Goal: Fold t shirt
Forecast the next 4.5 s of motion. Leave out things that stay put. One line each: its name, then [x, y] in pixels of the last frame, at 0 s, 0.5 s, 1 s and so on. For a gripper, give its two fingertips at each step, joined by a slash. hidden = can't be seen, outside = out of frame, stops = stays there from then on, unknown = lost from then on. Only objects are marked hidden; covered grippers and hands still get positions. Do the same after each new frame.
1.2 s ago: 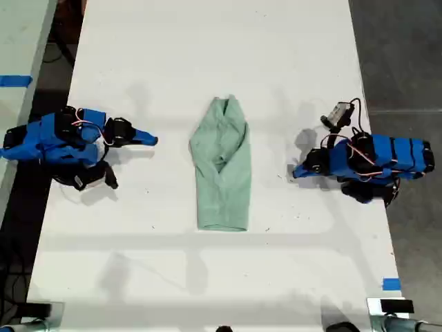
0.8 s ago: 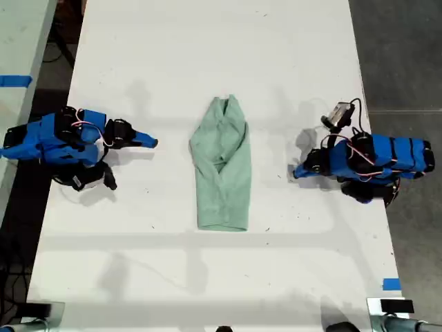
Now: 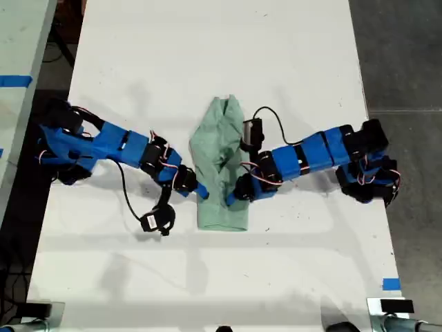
green t-shirt: [222, 166] [223, 163] [224, 160] [225, 157] [224, 153] [224, 149] stops
robot's left gripper: [193, 196]/[204, 198] [206, 208]/[207, 208] [199, 226]/[199, 226] [212, 167]/[212, 167] [210, 116]/[220, 113] [193, 105]/[202, 102] [154, 125]/[155, 125] [157, 165]/[157, 165] [153, 159]/[153, 159] [153, 157]/[154, 157]
robot's right gripper: [245, 198]/[262, 197] [246, 202]/[260, 201] [239, 222]/[241, 222] [228, 162]/[230, 163] [250, 123]/[267, 130] [275, 121]/[294, 128] [300, 149]/[301, 149] [306, 174]/[306, 174] [296, 182]/[296, 182] [295, 181]/[295, 182]

